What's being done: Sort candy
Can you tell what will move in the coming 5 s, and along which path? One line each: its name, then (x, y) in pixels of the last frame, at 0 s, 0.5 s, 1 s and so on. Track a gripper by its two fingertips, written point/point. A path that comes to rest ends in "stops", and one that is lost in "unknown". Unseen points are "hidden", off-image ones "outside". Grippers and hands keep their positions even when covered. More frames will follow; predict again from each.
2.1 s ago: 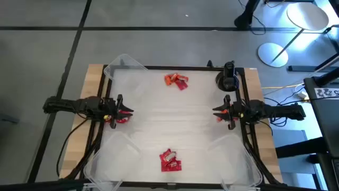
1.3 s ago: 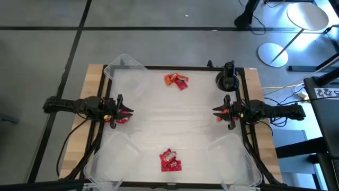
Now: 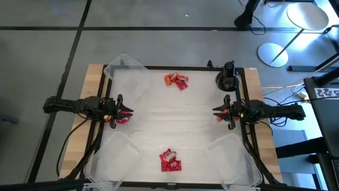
robot's left gripper: (133, 112)/(133, 115) (133, 112)/(133, 115) (131, 106)/(131, 109) (123, 82)/(123, 85) (123, 77)/(124, 81) (111, 69)/(112, 72) (116, 70)/(117, 73) (127, 74)/(128, 78) (131, 84)/(132, 87) (125, 99)/(125, 102) (125, 101)/(125, 104)
robot's right gripper: (213, 114)/(212, 110) (213, 114)/(212, 110) (218, 107)/(218, 103) (223, 91)/(223, 86) (209, 86)/(210, 81) (204, 90)/(204, 85) (204, 91)/(204, 86) (205, 96)/(206, 91) (193, 110)/(193, 100) (173, 136)/(174, 125) (171, 156)/(172, 145)

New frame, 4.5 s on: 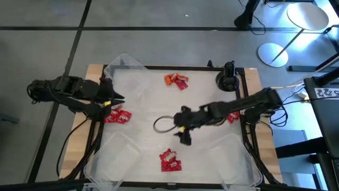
robot's right gripper: (173, 136)/(174, 125) (171, 156)/(172, 145) (174, 158)/(173, 148) (172, 160)/(170, 150) (172, 156)/(172, 153) (172, 148)/(172, 148) (173, 121)/(173, 121) (182, 101)/(182, 100) (185, 93)/(185, 92) (184, 97)/(188, 93) (180, 128)/(182, 120)

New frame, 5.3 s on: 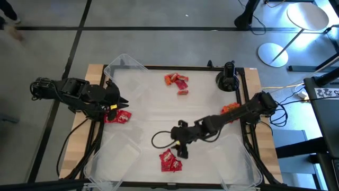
red candy packet: (167, 157) (167, 157) (167, 157) (167, 154) (167, 143) (173, 125) (179, 108) (185, 94) stops
robot's right gripper: (171, 148)/(172, 139) (168, 156)/(168, 147) (169, 156)/(168, 147) (168, 153)/(168, 152) (170, 133)/(170, 133) (184, 100)/(184, 100) (187, 92)/(187, 92) (187, 92)/(190, 89) (179, 105)/(182, 98) (175, 139)/(175, 130) (176, 163)/(175, 155)

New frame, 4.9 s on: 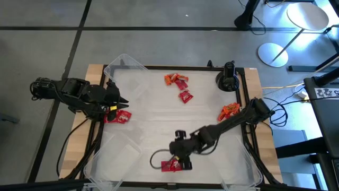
red candy packet: (176, 164) hidden hidden hidden hidden (176, 96) (178, 95) (178, 98) stops
robot's right gripper: (175, 160)/(174, 151) (176, 170)/(175, 162) (175, 167)/(174, 161) (172, 157)/(172, 156) (172, 122)/(172, 121) (178, 96)/(179, 95) (178, 95)/(178, 94) (177, 96)/(180, 93) (178, 92)/(182, 87) (178, 119)/(180, 112) (176, 152)/(176, 144)

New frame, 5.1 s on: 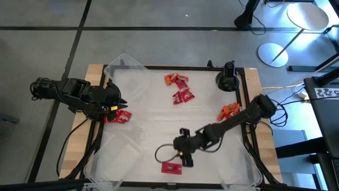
flat red candy bar: (172, 168) (172, 168) (172, 168) (171, 168) (169, 161) (169, 147) (172, 124) (175, 98) (181, 92) (180, 91) (179, 89)
robot's right gripper: (176, 157)/(176, 148) (177, 169)/(176, 161) (181, 171)/(178, 163) (181, 168)/(179, 162) (175, 156)/(175, 156) (173, 149)/(173, 148) (177, 124)/(177, 124) (180, 97)/(180, 97) (185, 95)/(185, 95) (185, 97)/(188, 93) (183, 92)/(187, 87)

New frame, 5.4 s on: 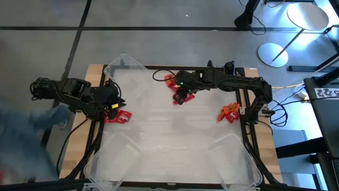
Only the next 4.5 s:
clear plastic container: (128, 77) (128, 77) (128, 77) (128, 77) (128, 77) (128, 77) (128, 79) (130, 86) (132, 93) (134, 122)
robot's left gripper: (125, 102)/(126, 105) (127, 99)/(129, 101) (140, 97)/(141, 99) (141, 81)/(146, 86) (140, 78)/(146, 83) (139, 85)/(145, 90) (140, 90)/(140, 91) (142, 94)/(142, 94) (147, 107)/(147, 108) (153, 129)/(153, 129)
robot's right gripper: (178, 93)/(182, 88) (179, 102)/(183, 95) (194, 110)/(196, 100) (194, 113)/(196, 104) (188, 116)/(190, 108) (188, 119)/(190, 110) (189, 121)/(191, 112) (187, 118)/(190, 109) (197, 108)/(201, 100) (203, 102)/(208, 96)

